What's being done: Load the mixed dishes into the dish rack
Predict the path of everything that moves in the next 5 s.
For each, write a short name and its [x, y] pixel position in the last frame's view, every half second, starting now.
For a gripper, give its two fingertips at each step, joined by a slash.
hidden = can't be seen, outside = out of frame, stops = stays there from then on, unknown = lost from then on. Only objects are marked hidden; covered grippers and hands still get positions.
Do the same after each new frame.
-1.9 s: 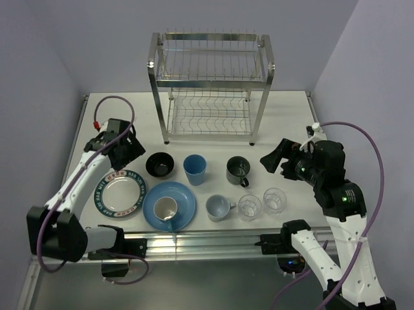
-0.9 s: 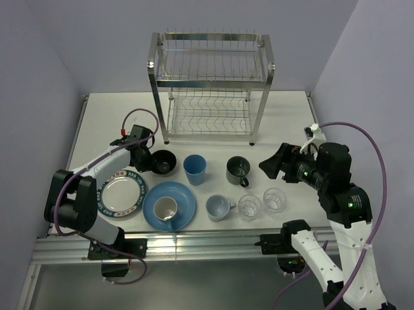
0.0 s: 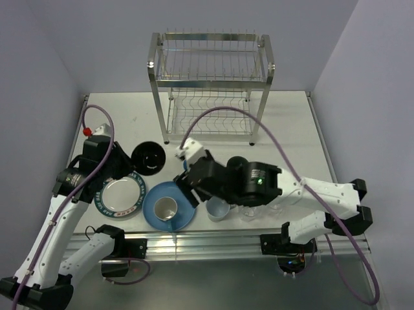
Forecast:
tan bowl with black interior: [148, 158] [148, 173] [148, 188] [148, 192] [159, 192] [172, 175] [168, 155] [158, 146] [168, 121] [172, 105] [174, 98]
robot's left gripper: [136, 164]/[136, 164] [138, 186]/[138, 186] [136, 194]/[136, 194] [135, 197]/[135, 197] [129, 193]/[148, 185] [113, 177]/[129, 166] [115, 176]/[129, 166] [118, 171]/[131, 163] [124, 170]/[138, 164] [130, 169]/[144, 163] [133, 167]/[146, 161]
robot's right gripper: [186, 191]/[202, 175] [155, 212]/[162, 193] [154, 216]/[156, 197] [152, 208]/[152, 204] [159, 208]/[159, 205] [165, 198]/[166, 196] [163, 164]/[164, 163] [157, 143]/[157, 143] [168, 111]/[168, 112] [172, 99]/[172, 99] [174, 93]/[174, 94]

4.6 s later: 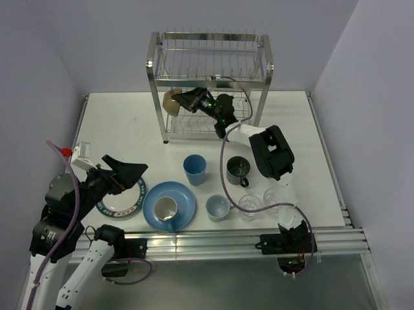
tan bowl with black interior: [172, 102] [174, 97] [176, 94] stops
robot's left gripper: [132, 170]/[145, 164] [134, 167]/[148, 161] [136, 167]/[150, 162] [138, 168]/[151, 164] [140, 169]/[153, 164] [141, 169]/[154, 165] [142, 169]/[155, 165] [144, 169]/[157, 165] [142, 173]/[155, 168] [143, 184]/[155, 176] [147, 198]/[157, 192]
robot's right gripper: [172, 97]/[172, 97] [174, 90]/[174, 91] [174, 89]/[175, 90] [173, 92]/[173, 92] [172, 93]/[172, 93] [173, 92]/[173, 92] [178, 92]/[178, 92] [178, 89]/[184, 95] [176, 98]/[183, 105] [171, 112]/[174, 119] [167, 135]/[170, 141]

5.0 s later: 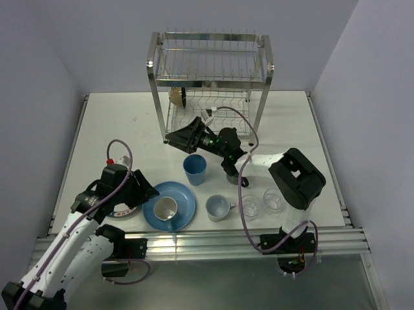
blue mug with yellow flower: [166, 211] [166, 211] [166, 211] [164, 209] [165, 196] [174, 174] [178, 175] [175, 175] [173, 173] stops
robot's left gripper: [148, 199]/[158, 193] [145, 202]/[158, 196] [144, 206]/[156, 200] [153, 212]/[159, 209] [156, 198]/[156, 198] [165, 175]/[165, 175] [170, 174]/[170, 174] [168, 175]/[168, 175] [165, 172]/[166, 172] [166, 174]/[167, 174] [163, 172]/[163, 172]
robot's right gripper: [166, 136]/[169, 142] [171, 154]/[173, 161] [170, 165]/[172, 169] [178, 174]/[179, 176] [186, 190]/[190, 191] [186, 202]/[184, 204] [180, 203]/[177, 204] [172, 202]/[170, 204] [179, 203]/[174, 203] [183, 199]/[176, 198] [176, 207]/[170, 207]

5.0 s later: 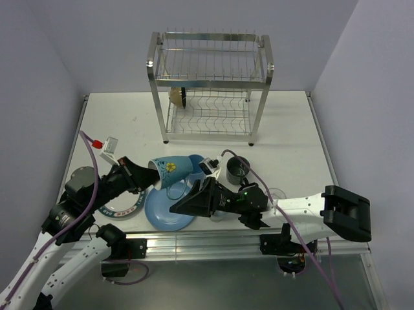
blue mug with yellow flower: [171, 173] [171, 174] [170, 175] [172, 175] [173, 168] [179, 134] [184, 112] [189, 97] [194, 94] [198, 89] [201, 87]
robot's left gripper: [163, 172]/[163, 172] [162, 173]/[162, 173] [162, 176]/[162, 176] [163, 176]/[163, 176] [145, 172]/[156, 165] [127, 173]/[141, 162] [125, 172]/[140, 162] [131, 170]/[146, 160] [138, 172]/[153, 162] [141, 173]/[157, 164] [148, 175]/[163, 165]
robot's right gripper: [175, 208]/[169, 208] [173, 207]/[168, 207] [162, 200]/[159, 201] [165, 193]/[164, 194] [166, 185]/[165, 186] [169, 143]/[169, 144] [176, 120]/[176, 121] [182, 105]/[183, 106] [188, 106]/[189, 107] [193, 97]/[194, 98] [196, 96]/[198, 97]

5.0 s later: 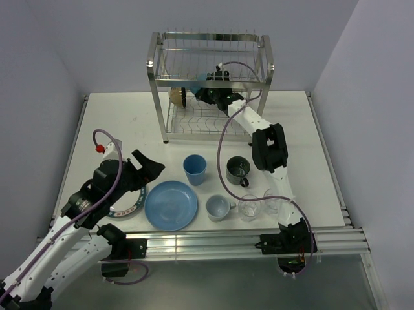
blue mug with yellow flower: [201, 87] [197, 94] stops
robot's left gripper: [147, 175]/[163, 166] [151, 177]/[166, 167] [155, 178]/[170, 168] [165, 183]/[180, 174] [172, 185]/[188, 178] [179, 193]/[196, 187] [182, 195]/[199, 189] [217, 171]/[234, 169] [221, 177]/[236, 175] [225, 173]/[238, 171] [227, 171]/[227, 171]
robot's right gripper: [196, 96]/[198, 96] [191, 105]/[193, 105] [197, 106]/[199, 106] [194, 105]/[204, 105] [197, 115]/[211, 117] [198, 134]/[212, 137] [215, 150]/[230, 151] [259, 160]/[273, 167] [283, 168]/[295, 176] [285, 168]/[297, 176] [280, 169]/[292, 176]

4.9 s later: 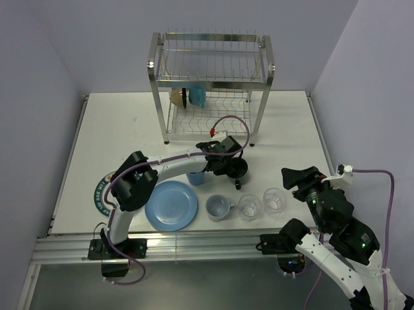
dark grey-green mug: [237, 172] [235, 147] [228, 158] [223, 155] [221, 154] [210, 146] [199, 130] [195, 115] [201, 104] [211, 102] [219, 99]
robot's left gripper: [227, 172]/[228, 172] [226, 148]/[226, 148] [223, 158]/[223, 158] [221, 154]/[221, 154] [222, 152]/[222, 152] [176, 156]/[187, 146] [139, 164]/[156, 151] [133, 162]/[152, 151] [142, 164]/[162, 154] [157, 174]/[175, 167] [166, 181]/[184, 175]
robot's right gripper: [283, 168]/[295, 176] [249, 171]/[260, 173] [232, 174]/[234, 173] [224, 171]/[224, 170] [215, 170]/[215, 170] [204, 159]/[205, 159] [188, 135]/[190, 136] [191, 125]/[193, 126] [197, 112]/[199, 113] [207, 112]/[209, 113] [215, 106]/[217, 107]

